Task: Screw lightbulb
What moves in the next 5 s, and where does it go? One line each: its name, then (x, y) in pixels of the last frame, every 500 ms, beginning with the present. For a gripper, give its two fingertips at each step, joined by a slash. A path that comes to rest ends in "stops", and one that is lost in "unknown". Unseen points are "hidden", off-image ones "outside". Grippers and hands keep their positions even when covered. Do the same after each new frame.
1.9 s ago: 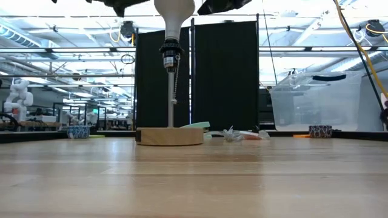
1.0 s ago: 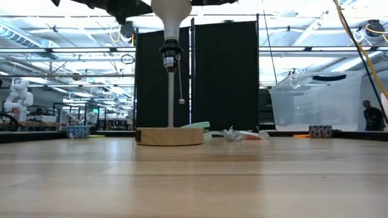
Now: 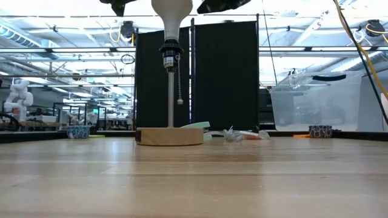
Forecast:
robot's left gripper: outside (149, 0)/(149, 0) (150, 12)/(150, 12) (146, 4)/(146, 4) outside (151, 10)/(151, 10) (149, 18)/(149, 18) outside (148, 5)/(148, 5) (148, 15)/(148, 15) outside
robot's right gripper: (199, 11)/(199, 11) (192, 8)/(192, 8) outside (189, 14)/(189, 14) (194, 13)/(194, 13) (192, 8)/(192, 8) (188, 1)/(188, 1) (195, 14)/(195, 14) (190, 9)/(190, 9) outside (194, 14)/(194, 14)

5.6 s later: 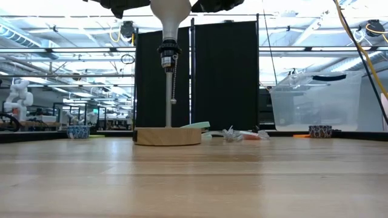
robot's left gripper: (149, 5)/(149, 5) (149, 16)/(149, 16) outside (149, 3)/(149, 3) (149, 12)/(149, 12) (144, 1)/(144, 1) outside (147, 7)/(147, 7) (144, 0)/(144, 0) (145, 2)/(145, 2) (147, 11)/(147, 11)
robot's right gripper: (192, 10)/(192, 10) (186, 3)/(186, 3) (195, 15)/(195, 15) (191, 9)/(191, 9) (187, 1)/(187, 1) (188, 2)/(188, 2) (191, 10)/(191, 10) (187, 3)/(187, 3) (186, 3)/(186, 3) (193, 14)/(193, 14) (189, 10)/(189, 10)

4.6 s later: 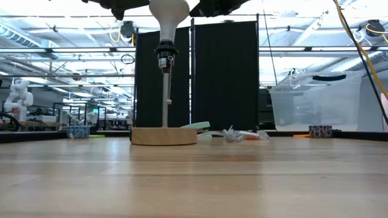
bundled power cord with tags: (236, 135) (238, 136) (252, 137) (255, 137) stops
robot's left gripper: (147, 3)/(147, 3) (148, 14)/(148, 14) (151, 21)/(151, 21) outside (152, 9)/(152, 9) (154, 23)/(154, 23) (135, 0)/(135, 0) (104, 4)/(104, 4) (104, 16)/(104, 16) (104, 34)/(104, 34) (103, 44)/(103, 44)
robot's right gripper: (191, 14)/(191, 14) (187, 7)/(187, 7) (186, 4)/(186, 4) (193, 12)/(193, 12) (191, 9)/(191, 9) outside outside outside (270, 13)/(270, 13) (290, 44)/(290, 44) (299, 53)/(299, 53)

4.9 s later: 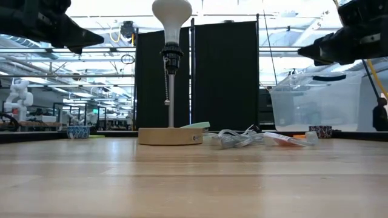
robot's left gripper: (103, 42)/(103, 42) (104, 63)/(104, 63) (105, 68)/(105, 68) stops
robot's right gripper: (298, 50)/(298, 50) (302, 56)/(302, 56) (301, 52)/(301, 52) (305, 57)/(305, 57) (308, 63)/(308, 63) stops

